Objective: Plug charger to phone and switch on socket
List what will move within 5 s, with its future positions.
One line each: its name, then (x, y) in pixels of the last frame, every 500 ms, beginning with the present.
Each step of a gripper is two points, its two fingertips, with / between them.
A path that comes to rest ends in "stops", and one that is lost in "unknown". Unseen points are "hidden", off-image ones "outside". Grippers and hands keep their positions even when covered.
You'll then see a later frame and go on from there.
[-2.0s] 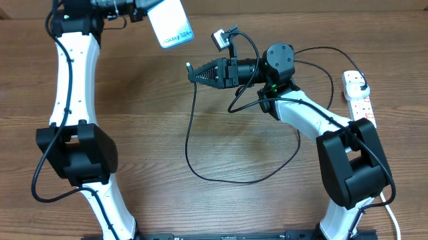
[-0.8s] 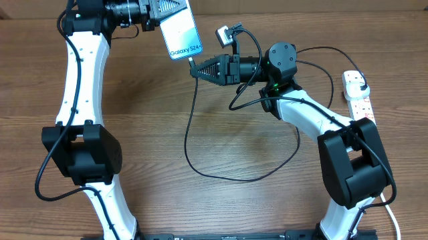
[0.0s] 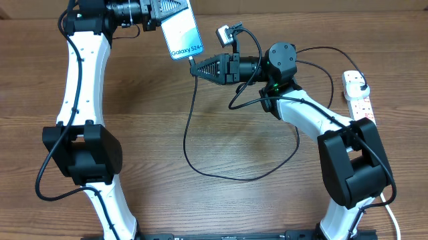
Galaxy smartphone: (180, 28) (184, 29) (184, 29) (183, 30) (180, 31) (166, 31) (191, 64) (222, 97) (226, 100) (230, 101) (234, 101)
black charger cable plug: (193, 63) (193, 63) (193, 63) (191, 64) (190, 65) (177, 64) (198, 99) (221, 125) (228, 126) (231, 126) (231, 127)
robot's left gripper: (186, 5)/(186, 5) (190, 6)/(190, 6) (190, 6)/(190, 6) (195, 7)/(195, 7) (192, 7)/(192, 7) (170, 8)/(170, 8) (199, 54)/(199, 54) (227, 88)/(227, 88) (232, 94)/(232, 94) (233, 93)/(236, 92) (233, 94)/(242, 89)
robot's right gripper: (193, 69)/(193, 69) (193, 69)/(193, 69) (193, 69)/(193, 69) (196, 70)/(196, 70) (208, 57)/(207, 61) (227, 86)/(238, 103) (260, 97)/(279, 111) (266, 94)/(286, 108) (265, 95)/(287, 108) stops

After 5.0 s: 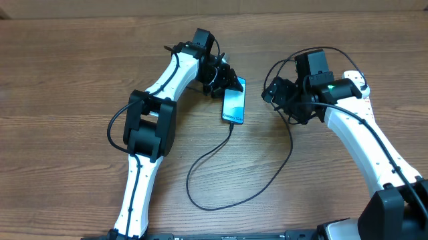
robot's left gripper: (233, 94)/(242, 89) (230, 95)/(243, 89) (213, 97)/(234, 88) (161, 99)/(188, 91) (123, 66)/(160, 59) (119, 64)/(157, 57) stops
robot's right gripper: (265, 96)/(288, 111) (265, 97)/(288, 111) (265, 97)/(288, 111) (266, 97)/(290, 111) (265, 95)/(292, 111) (265, 96)/(292, 112) (322, 71)/(347, 93) (385, 46)/(404, 72) (359, 64)/(376, 87) (357, 74)/(377, 96) (351, 80)/(370, 100)

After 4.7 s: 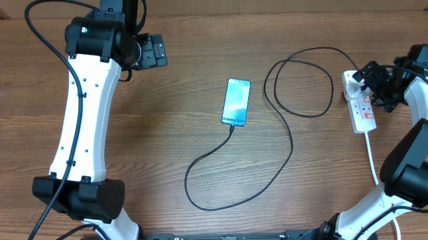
robot's right gripper: (355, 76)/(376, 97) (348, 81)/(366, 100) (348, 82)/(368, 99) (346, 81)/(366, 97) (344, 82)/(363, 98) (340, 82)/(358, 100) (361, 70)/(383, 93) (380, 74)/(406, 99) (378, 73)/(404, 98) (375, 73)/(400, 98) (373, 73)/(397, 98)

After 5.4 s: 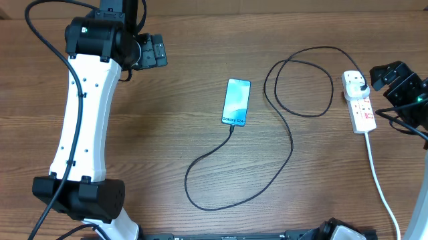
robot's left gripper: (119, 64)/(157, 57) (119, 64)/(157, 57) (102, 60)/(145, 50) (92, 29)/(138, 17) (97, 26)/(143, 28) (96, 89)/(136, 91) (97, 123)/(130, 121) (106, 137)/(137, 131) (104, 143)/(140, 140) stops

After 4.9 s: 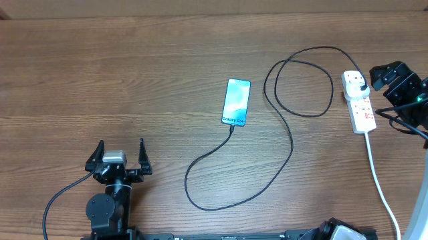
robot's right gripper: (373, 73)/(397, 98) (373, 73)/(397, 98) (364, 57)/(392, 76) (322, 79)/(356, 81) (303, 126)/(336, 122) (300, 137)/(332, 134) (303, 136)/(336, 132) stops

